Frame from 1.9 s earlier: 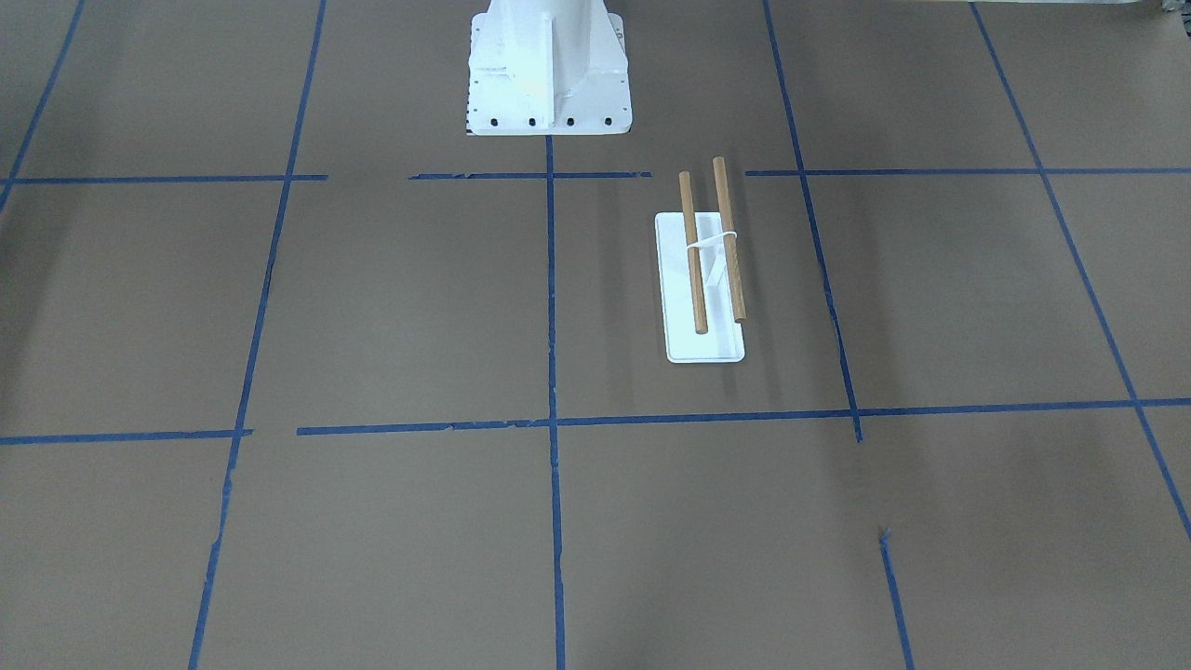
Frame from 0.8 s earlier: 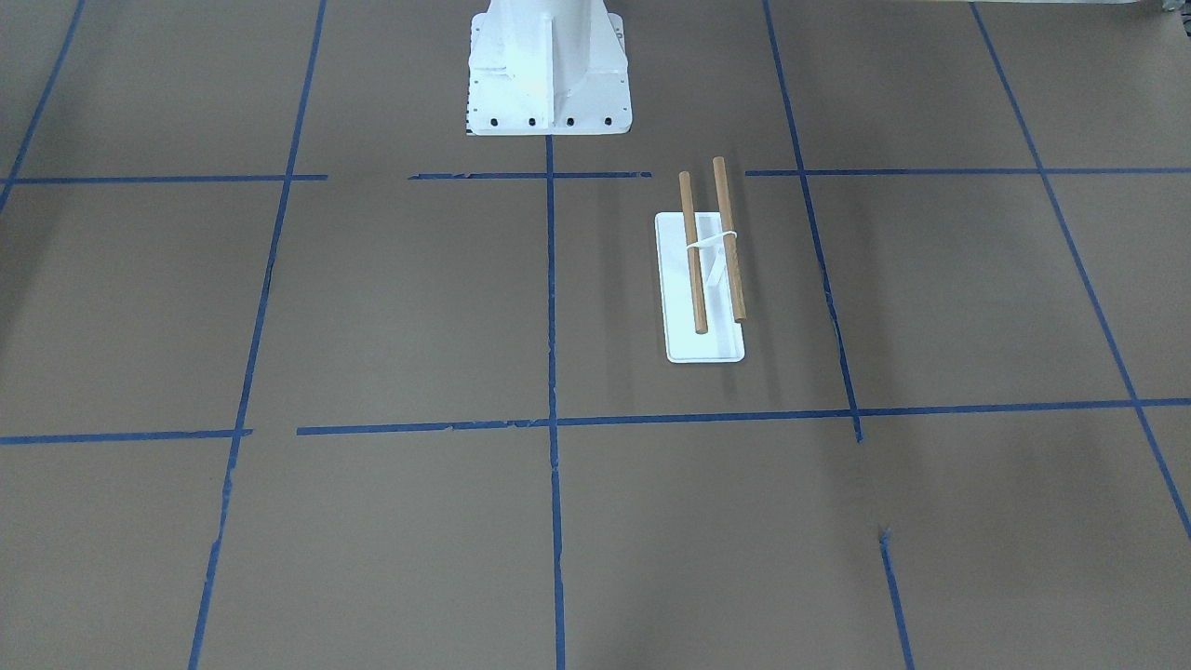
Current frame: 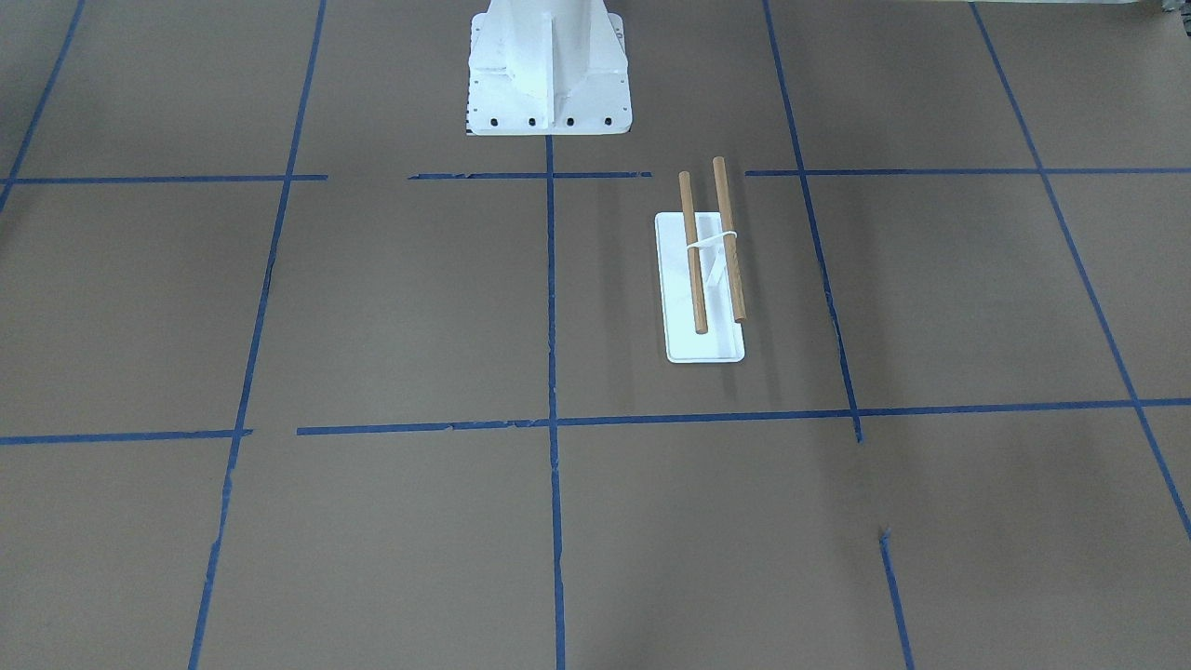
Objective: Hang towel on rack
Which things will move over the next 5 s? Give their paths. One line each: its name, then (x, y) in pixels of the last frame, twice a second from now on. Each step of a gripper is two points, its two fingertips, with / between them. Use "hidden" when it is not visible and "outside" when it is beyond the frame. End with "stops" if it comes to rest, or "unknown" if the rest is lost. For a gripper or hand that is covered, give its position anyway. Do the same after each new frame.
purple towel: hidden hidden hidden hidden hidden hidden hidden (249, 378) (324, 359) (447, 328) (502, 302)
robot's left gripper: outside outside outside outside outside outside outside/(1159, 298) (1113, 362)/(1045, 334) (932, 397)/(863, 359) (790, 334)/(729, 299) (653, 257)/(594, 222)
robot's right gripper: outside outside outside outside outside outside outside (168, 349)/(160, 353) (327, 310)/(320, 314) (442, 285)/(434, 289) (497, 267)/(490, 272)

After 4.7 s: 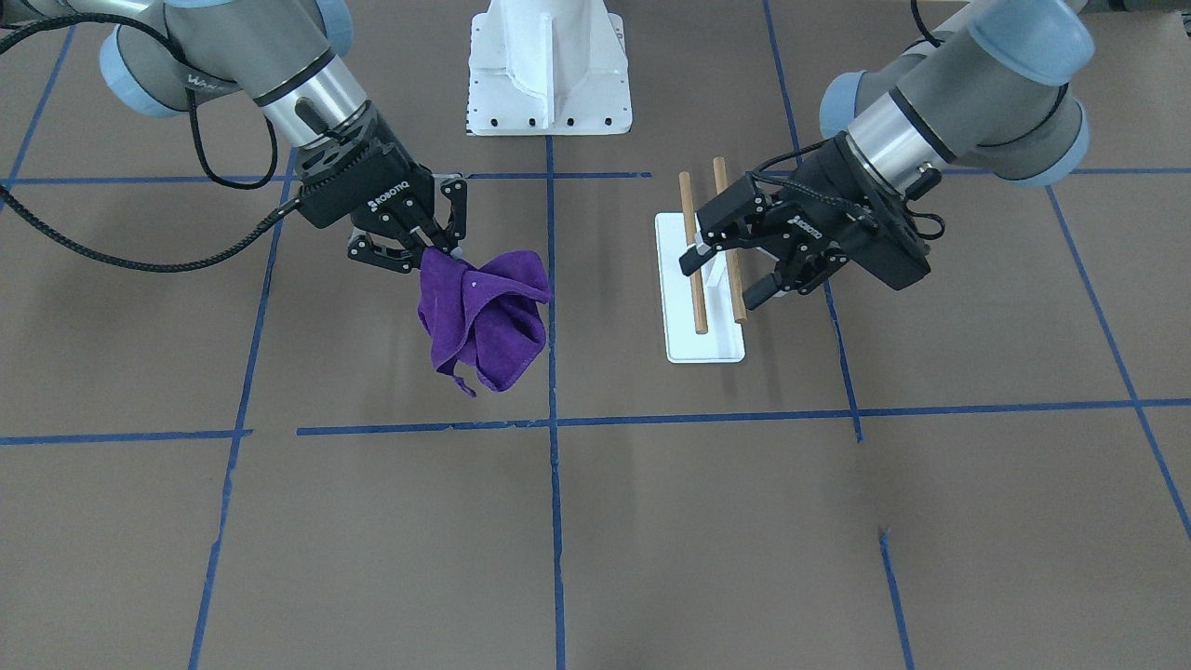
purple towel: (486, 318) (509, 294) (532, 270) (545, 257) (548, 255) (550, 252) (549, 249) (550, 262) (551, 284) (535, 247) (515, 193)
robot's left gripper: (746, 305)/(687, 271) (622, 243)/(562, 205) (598, 232)/(535, 189) (594, 236)/(534, 195) (583, 237)/(528, 199) (557, 226)/(528, 207) (541, 217)/(540, 216) (542, 216)/(541, 215) (543, 215)/(542, 214) (532, 189)/(531, 188) (506, 97)/(505, 96)
robot's right gripper: (466, 279)/(458, 284) (505, 261)/(498, 266) (520, 237)/(513, 242) (529, 217)/(522, 223) (533, 212)/(526, 218) (533, 212)/(527, 217) (533, 210)/(526, 215) (545, 189)/(516, 213) (529, 148)/(464, 199) (434, 136)/(365, 181) (244, 179)/(166, 216)

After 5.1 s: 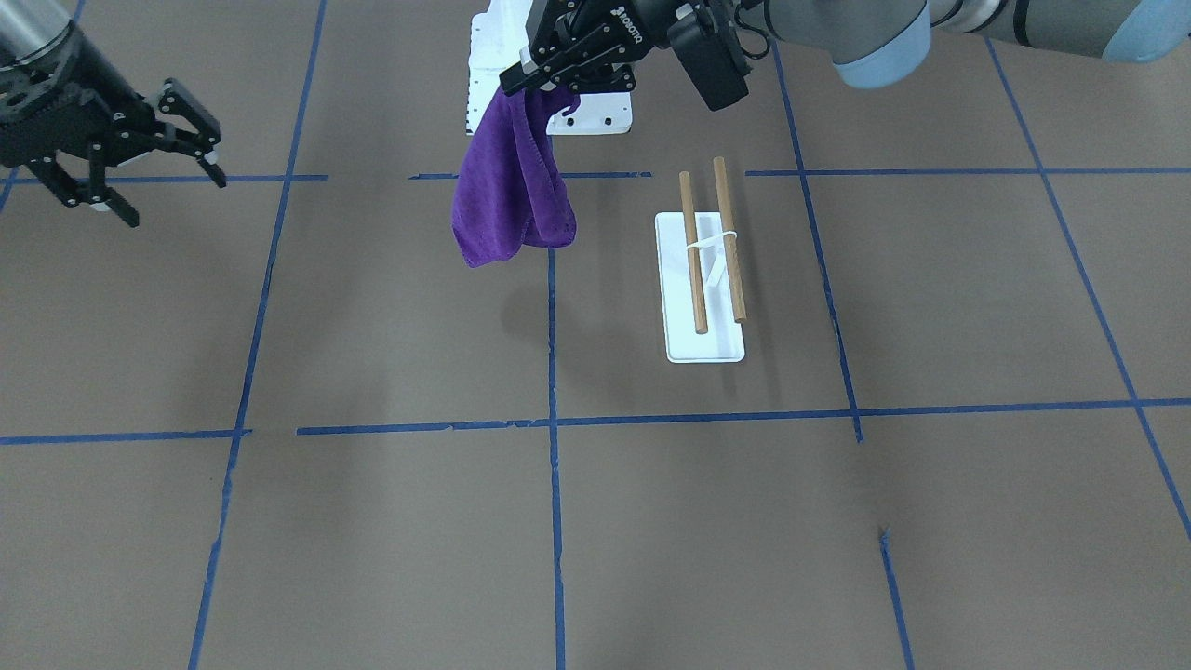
purple towel: (512, 186) (519, 196) (531, 205) (606, 205) (658, 216) (697, 226) (711, 232) (724, 239) (713, 245) (698, 251) (698, 251)
robot's left gripper: (505, 89)/(504, 88) (505, 90)/(504, 89) (530, 111)/(528, 110) (596, 115)/(595, 114) (682, 135)/(681, 135) (777, 173)/(775, 173) (810, 201)/(809, 201) (831, 219)/(830, 219) (841, 234)/(835, 235) (907, 242)/(839, 249) (1061, 263)/(966, 265)
robot's right gripper: (218, 186)/(138, 222) (57, 218)/outside outside outside outside outside outside outside outside outside outside

